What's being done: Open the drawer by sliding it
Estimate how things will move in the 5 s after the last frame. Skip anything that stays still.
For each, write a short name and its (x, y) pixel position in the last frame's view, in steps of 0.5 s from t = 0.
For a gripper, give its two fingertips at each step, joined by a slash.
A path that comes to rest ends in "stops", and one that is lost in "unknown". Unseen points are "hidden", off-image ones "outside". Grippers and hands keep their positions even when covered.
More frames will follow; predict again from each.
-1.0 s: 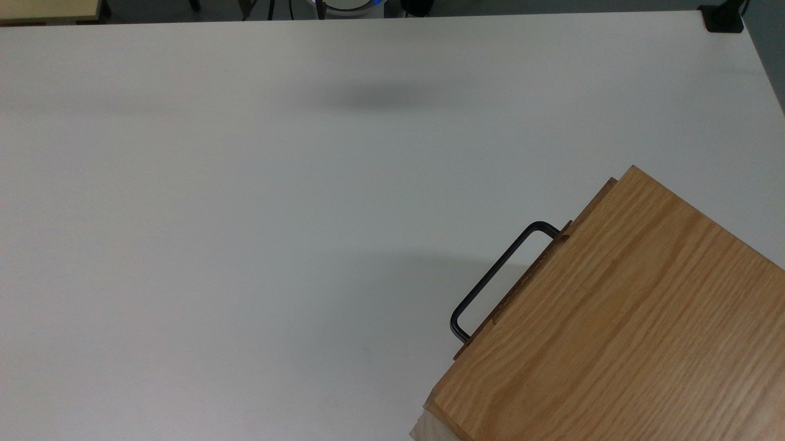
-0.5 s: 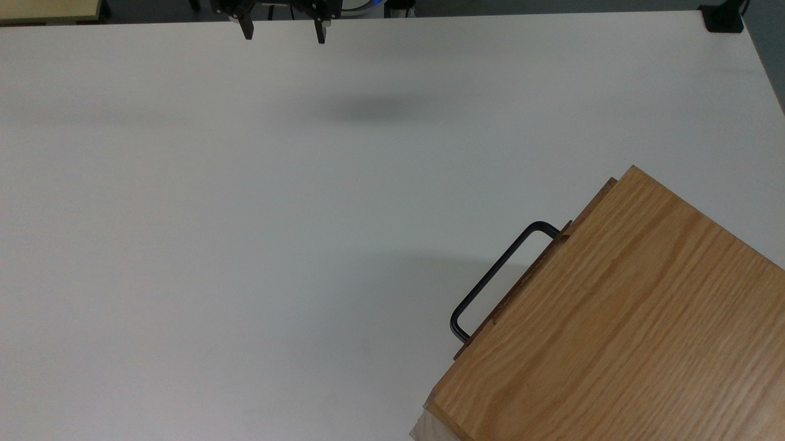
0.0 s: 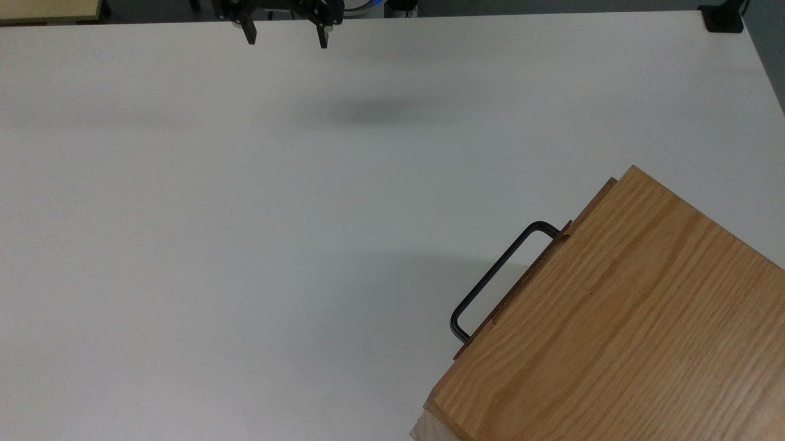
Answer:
wooden drawer with black handle: (628, 371) (628, 371) (628, 371) (628, 371) (628, 371) (628, 371) (621, 365) (569, 323) (495, 265) (453, 233) (445, 228)
gripper: (259, 41)/(324, 45) (316, 118)/(374, 118) (388, 192)/(440, 195) (461, 243)/(517, 249) (482, 274)/(527, 280) (495, 280)/(523, 284) (492, 276)/(519, 281) (446, 234)/(470, 241) (375, 175)/(397, 181) (335, 137)/(355, 142) (269, 61)/(308, 64)

